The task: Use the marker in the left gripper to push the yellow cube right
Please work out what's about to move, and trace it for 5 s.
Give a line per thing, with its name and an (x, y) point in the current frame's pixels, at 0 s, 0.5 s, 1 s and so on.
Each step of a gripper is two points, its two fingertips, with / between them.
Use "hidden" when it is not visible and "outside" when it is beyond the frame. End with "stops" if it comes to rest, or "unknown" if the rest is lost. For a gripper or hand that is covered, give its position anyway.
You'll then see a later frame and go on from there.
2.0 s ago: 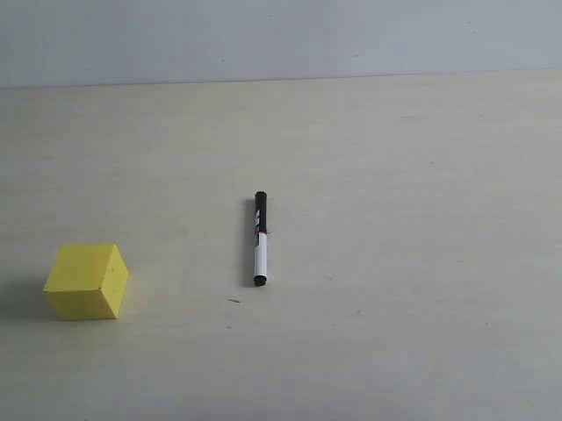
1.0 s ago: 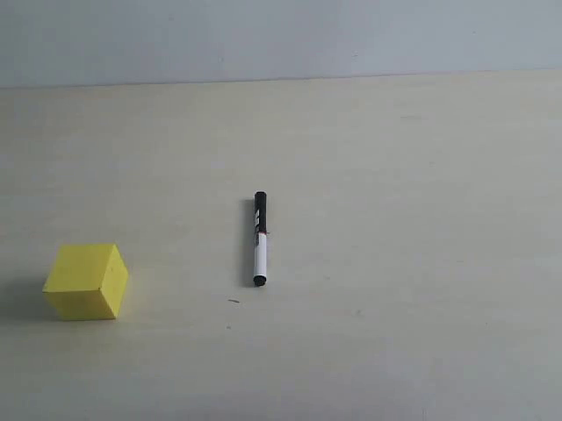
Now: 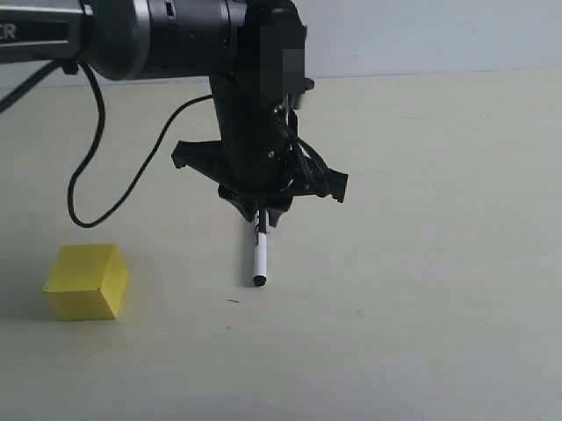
black and white marker: (261, 239) (261, 239) (261, 239) (260, 236) (235, 212) (154, 153) hidden hidden hidden (4, 255) (13, 276)
robot's left gripper: (254, 217)/(278, 222) (240, 244)/(285, 251) (241, 253)/(285, 257) (252, 258)/(278, 260) (250, 230)/(268, 232) (74, 161)/(96, 172) outside outside outside outside outside

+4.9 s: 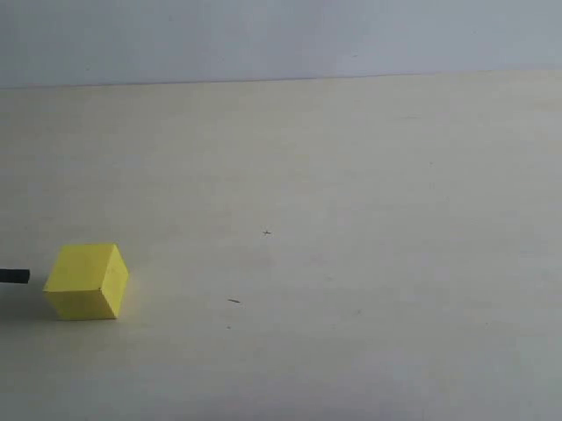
black and white marker: (13, 276) (12, 277) (31, 286) (23, 291) (35, 274) (67, 265) (110, 264) (131, 265) (130, 283) (145, 285) (172, 280)
yellow cube: (87, 282) (87, 282) (132, 281) (142, 278) (181, 268) (187, 268) (216, 271) (240, 273) (251, 276) (255, 277) (321, 274)
robot's left gripper: outside outside (2, 282)/outside outside outside (61, 266)/(57, 284) (68, 272)/(63, 291) (114, 263)/(113, 281) (132, 286)/(130, 306) (96, 284)/(96, 302) (176, 280)/(176, 298)

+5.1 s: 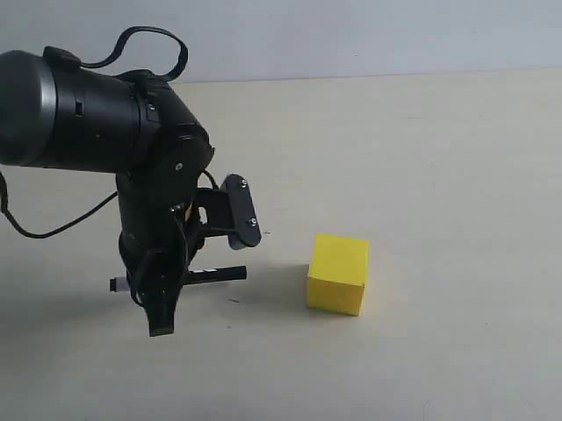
black and white marker: (178, 279) (209, 280) (259, 285) (300, 278) (303, 279) (322, 285) (372, 268) (386, 266) (347, 218) (275, 184) (274, 227)
yellow cube: (338, 274) (352, 275) (382, 277) (408, 275) (413, 275) (444, 276) (480, 272) (486, 269) stops
robot's left gripper: (161, 280)/(161, 298) (220, 282)/(221, 300) (192, 288)/(193, 306) (291, 281)/(293, 299) (260, 274)/(262, 293) (297, 282)/(299, 301) (319, 268)/(324, 286) (373, 274)/(380, 292) (329, 232)/(340, 247) (267, 202)/(286, 203) (268, 246)/(285, 247)

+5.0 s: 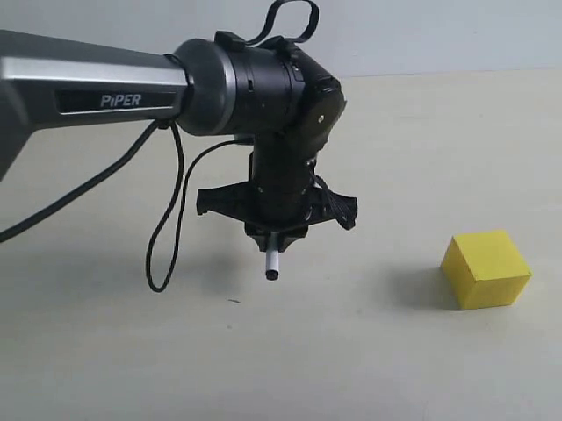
black and white marker: (274, 227) (273, 230) (273, 238) (274, 246) (278, 253) (268, 251) (267, 253) stops
robot's left gripper: (268, 246)/(285, 247) (267, 251)/(284, 251) (269, 254)/(286, 254) (265, 265)/(282, 265) (276, 278)/(293, 277) (263, 275)/(280, 274) (263, 277)/(280, 276) (247, 279)/(297, 279) (267, 205)/(322, 214) (316, 129)/(317, 129) (267, 168)/(268, 168)

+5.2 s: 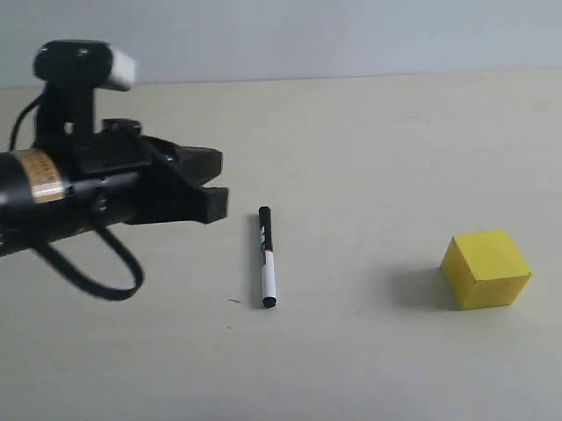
robot's left gripper: (222, 169)/(223, 169) (148, 242)/(148, 242) (142, 238)/(142, 238) outside outside outside outside outside stops

